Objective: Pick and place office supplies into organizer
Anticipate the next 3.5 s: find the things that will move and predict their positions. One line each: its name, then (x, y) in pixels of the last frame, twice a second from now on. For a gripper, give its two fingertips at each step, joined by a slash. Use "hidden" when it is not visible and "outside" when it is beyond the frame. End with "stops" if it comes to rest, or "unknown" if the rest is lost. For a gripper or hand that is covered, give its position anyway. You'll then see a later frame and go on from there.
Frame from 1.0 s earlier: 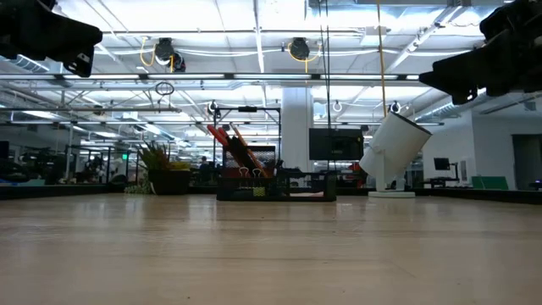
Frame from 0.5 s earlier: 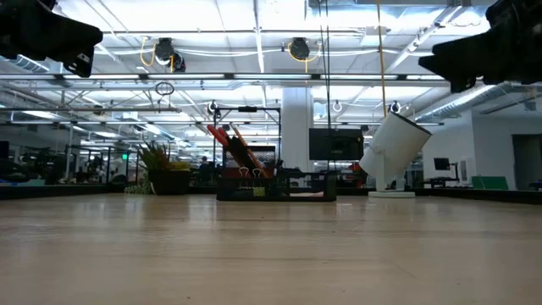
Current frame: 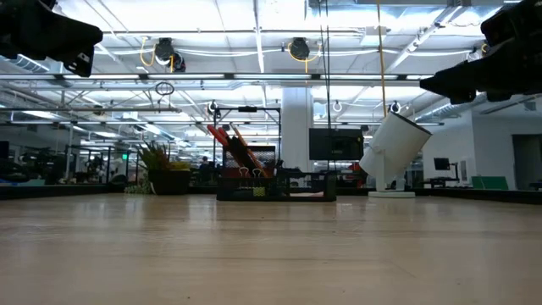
robot's right gripper: (437, 85)/(423, 90) (438, 107)/(422, 105) stops

